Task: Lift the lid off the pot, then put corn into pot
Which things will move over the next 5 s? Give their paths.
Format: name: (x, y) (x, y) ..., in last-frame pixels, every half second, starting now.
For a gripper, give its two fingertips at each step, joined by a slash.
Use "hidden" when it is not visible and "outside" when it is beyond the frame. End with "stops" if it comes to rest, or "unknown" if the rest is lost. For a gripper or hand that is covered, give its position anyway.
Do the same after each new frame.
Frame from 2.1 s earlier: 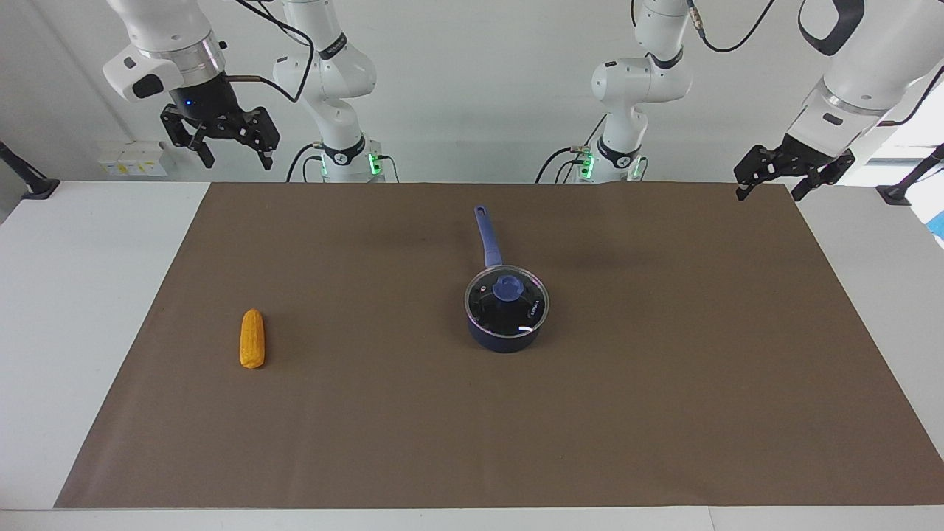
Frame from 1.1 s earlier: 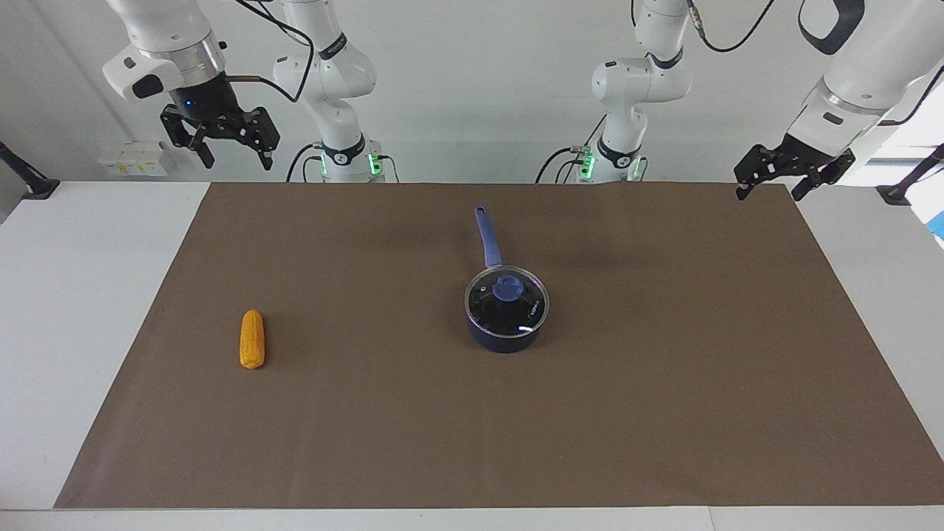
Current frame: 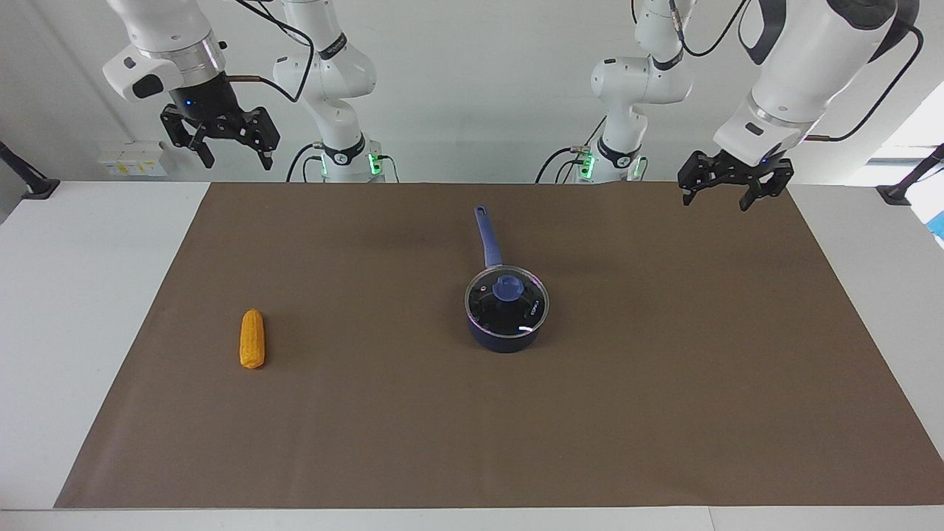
glass lid with blue knob: (506, 299) (506, 299) (506, 299) (506, 299) (506, 299) (507, 300) (510, 300) (522, 296) (565, 286) (623, 292) (665, 288)
yellow corn cob: (252, 339) (252, 339) (252, 339) (252, 339) (252, 339) (252, 339) (252, 339) (252, 339) (251, 340) (243, 337) (295, 313)
robot's left gripper: (691, 201)/(744, 206) (631, 222)/(683, 225) (573, 250)/(621, 249) (516, 285)/(560, 281) (489, 289)/(532, 286) (490, 294)/(531, 291) (495, 295)/(524, 293) (507, 291)/(537, 288) (556, 274)/(589, 269) (629, 286)/(661, 279) (684, 282)/(713, 272)
robot's right gripper: (212, 164)/(266, 166) (212, 164)/(266, 166) (212, 164)/(266, 166) (212, 164)/(266, 166) (211, 165)/(265, 167) (191, 258)/(246, 257) (214, 357)/(263, 352) (215, 359)/(260, 348) (233, 358)/(262, 351) (232, 349)/(252, 345) (270, 304)/(291, 301)

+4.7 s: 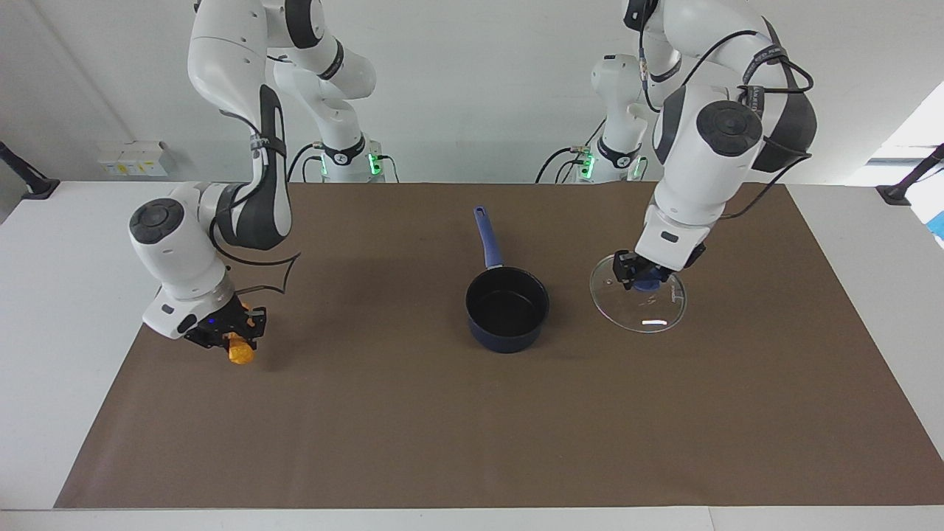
glass lid with blue knob: (639, 294) (678, 286) (705, 282) (696, 288) stops
yellow corn cob: (240, 335) (322, 302) (404, 279) (483, 290) (502, 299) (505, 304) stops
robot's left gripper: (651, 287)/(682, 279) (695, 279)/(722, 269) (702, 277)/(727, 267) (693, 287)/(714, 278) (699, 291)/(731, 276) (703, 288)/(740, 274) (696, 262)/(739, 257) (710, 227)/(756, 227) (720, 198)/(769, 199) (720, 183)/(769, 185) (717, 181)/(767, 183)
robot's right gripper: (243, 335)/(264, 331) (297, 297)/(319, 295) (398, 284)/(418, 284) (476, 300)/(494, 300) (492, 308)/(510, 308) (494, 313)/(512, 313) (499, 318)/(516, 318) (494, 319)/(515, 319) (480, 315)/(524, 314) (395, 296)/(444, 298) (287, 259)/(340, 260)

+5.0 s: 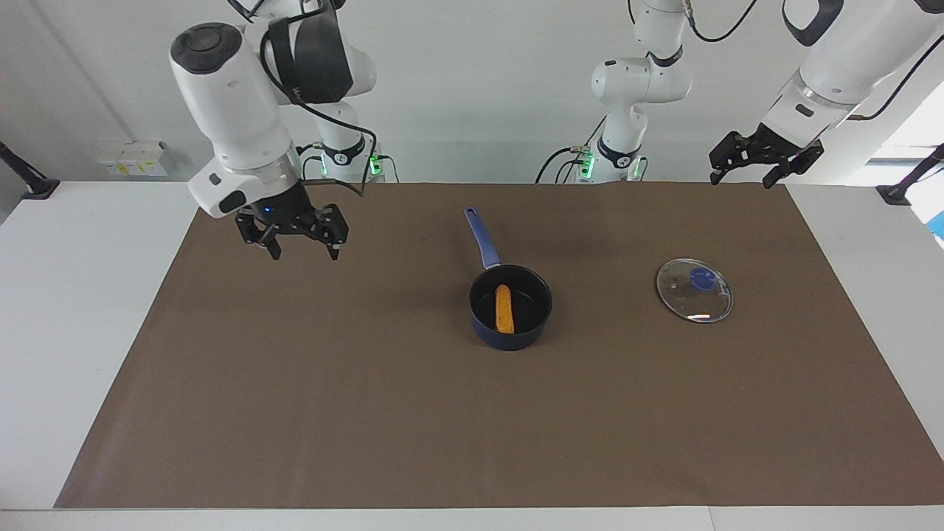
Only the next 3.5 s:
robot's right gripper: (281, 256)/(334, 257) (212, 209)/(267, 212) (215, 182)/(268, 185) (213, 181)/(266, 184) (202, 176)/(258, 179) (200, 167)/(256, 170) stops

